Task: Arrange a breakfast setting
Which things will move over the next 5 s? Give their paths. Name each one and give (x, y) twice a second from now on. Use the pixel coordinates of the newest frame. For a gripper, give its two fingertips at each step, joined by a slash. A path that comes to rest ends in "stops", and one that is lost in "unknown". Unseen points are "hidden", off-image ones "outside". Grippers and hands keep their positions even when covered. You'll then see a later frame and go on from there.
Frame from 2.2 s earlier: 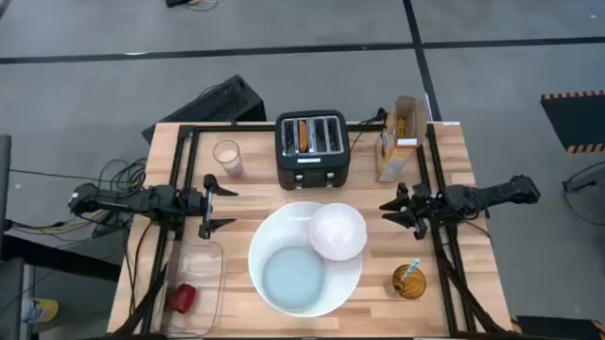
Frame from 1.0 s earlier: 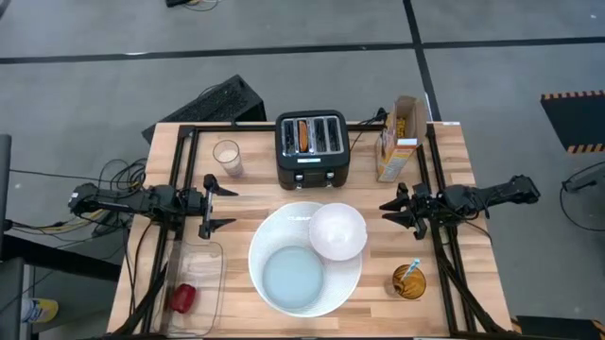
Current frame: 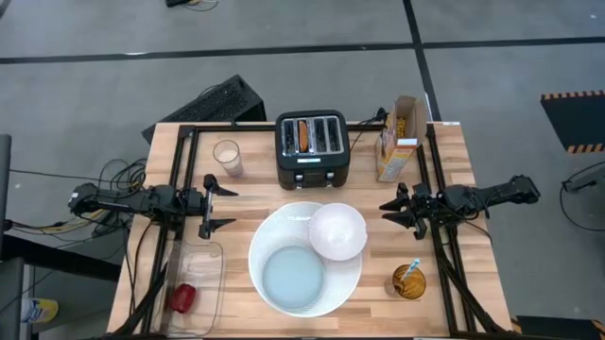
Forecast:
robot's left gripper: (238, 196)/(236, 218) (237, 190)/(237, 211) (227, 168)/(234, 189) (226, 144)/(240, 162) (250, 128)/(267, 141) (276, 119)/(293, 130) (291, 113)/(309, 123) (292, 116)/(309, 124) (295, 122)/(311, 129) stops

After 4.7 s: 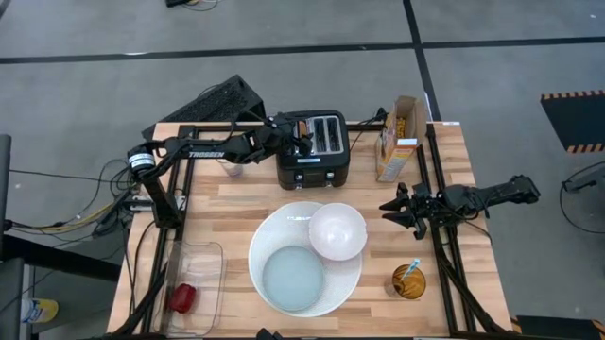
robot's left gripper: (295, 125)/(311, 134) (295, 125)/(311, 133) (295, 125)/(310, 132) (300, 127)/(308, 131) (300, 128)/(306, 131) (303, 130)/(303, 130) (303, 129)/(303, 129) (307, 119)/(307, 119) (307, 128)/(307, 128) (303, 157)/(303, 157) (295, 191)/(295, 191)

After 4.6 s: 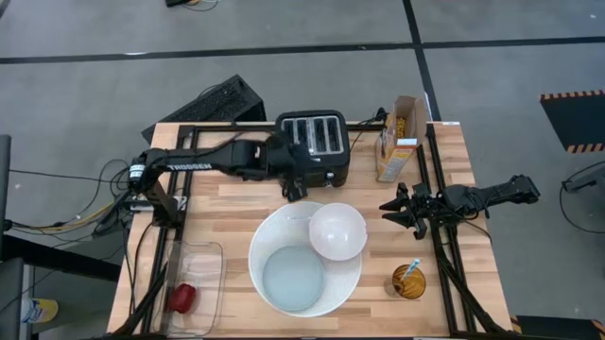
bagel half: hidden hidden (278, 235) (280, 241) (284, 250) (288, 260) stops
robot's left gripper: (302, 164)/(302, 164) (294, 197)/(294, 197) (286, 232)/(286, 232) (280, 257)/(280, 257) (288, 269)/(288, 269) (289, 274)/(289, 274) (289, 275)/(289, 276) (292, 270)/(292, 270) (292, 269)/(292, 269) (291, 270)/(291, 272) (290, 270)/(289, 275)

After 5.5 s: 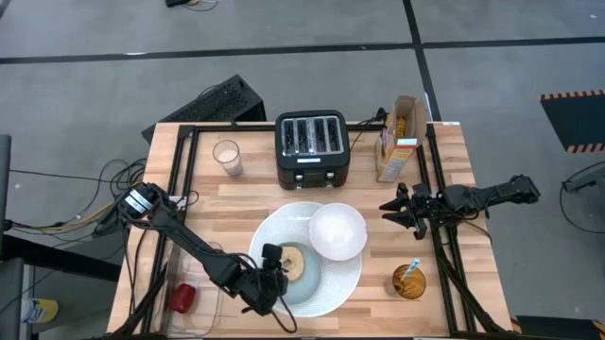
robot's left gripper: (288, 271)/(287, 280) (258, 271)/(259, 282) (230, 266)/(232, 277) (219, 274)/(223, 285) (200, 261)/(203, 272) (178, 273)/(183, 283) (174, 288)/(185, 301) (179, 292)/(191, 306) (182, 291)/(193, 306) stops

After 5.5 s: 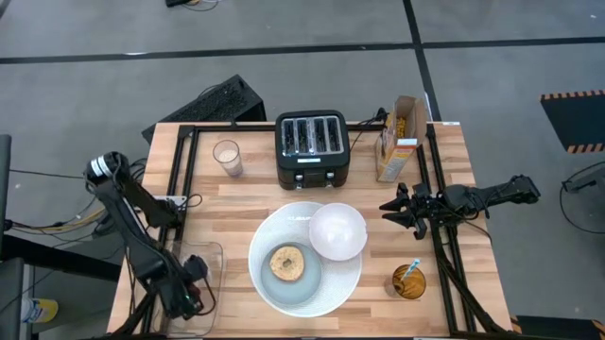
red apple: hidden hidden (229, 272) (255, 276) (269, 284) (278, 281) (283, 282) (287, 290) (286, 291) (286, 291) (291, 294)
robot's left gripper: (186, 289)/(193, 302) (199, 273)/(205, 284) (235, 261)/(238, 272) (258, 265)/(260, 279) (271, 278)/(271, 293) (282, 272)/(281, 288) (288, 273)/(288, 288) (290, 283)/(291, 297) stops

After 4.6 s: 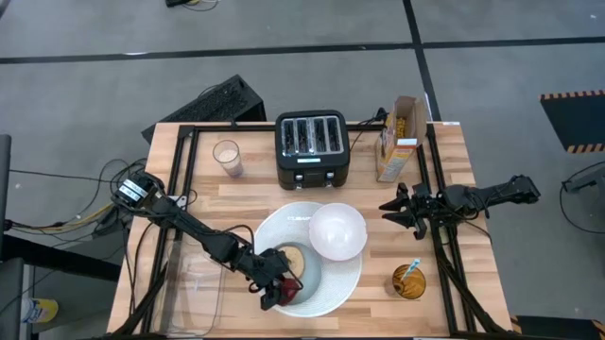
red apple: (285, 291) (293, 293) (299, 293) stops
robot's left gripper: (287, 281)/(289, 297) (287, 282)/(289, 300) (286, 284)/(286, 302) (267, 243)/(262, 268) (232, 239)/(217, 264) (217, 234)/(201, 258) (222, 238)/(205, 260) (227, 244)/(211, 263) (229, 248)/(213, 268) (234, 239)/(223, 258) (233, 239)/(222, 258)

